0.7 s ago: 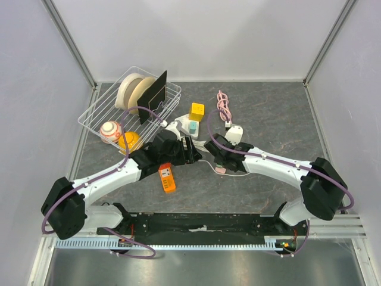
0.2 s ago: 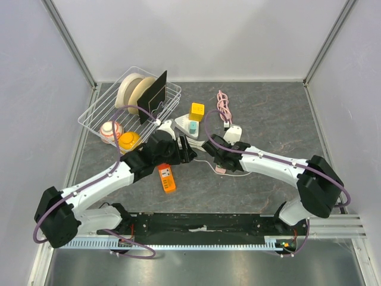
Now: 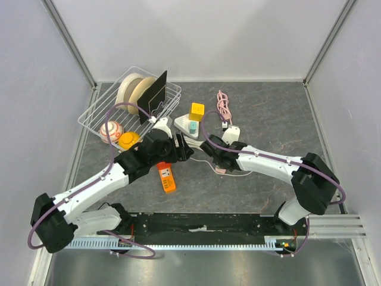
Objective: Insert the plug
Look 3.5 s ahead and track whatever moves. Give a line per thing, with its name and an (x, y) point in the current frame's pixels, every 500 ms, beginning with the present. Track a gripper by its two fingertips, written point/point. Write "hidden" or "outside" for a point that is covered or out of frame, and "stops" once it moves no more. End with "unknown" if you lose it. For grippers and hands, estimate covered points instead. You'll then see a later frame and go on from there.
robot's left gripper: (178, 152)/(192, 151) (161, 133)/(179, 134) (139, 134)/(157, 135) (136, 133)/(155, 133) (135, 133)/(154, 132) (130, 132)/(149, 131) (116, 131)/(139, 127) (69, 142)/(91, 136)
robot's right gripper: (220, 157)/(226, 159) (219, 158)/(225, 159) (220, 160)/(225, 162) (220, 160)/(226, 162) (214, 166)/(229, 169) (221, 148)/(242, 154) (261, 123)/(283, 132) (297, 122)/(320, 134)

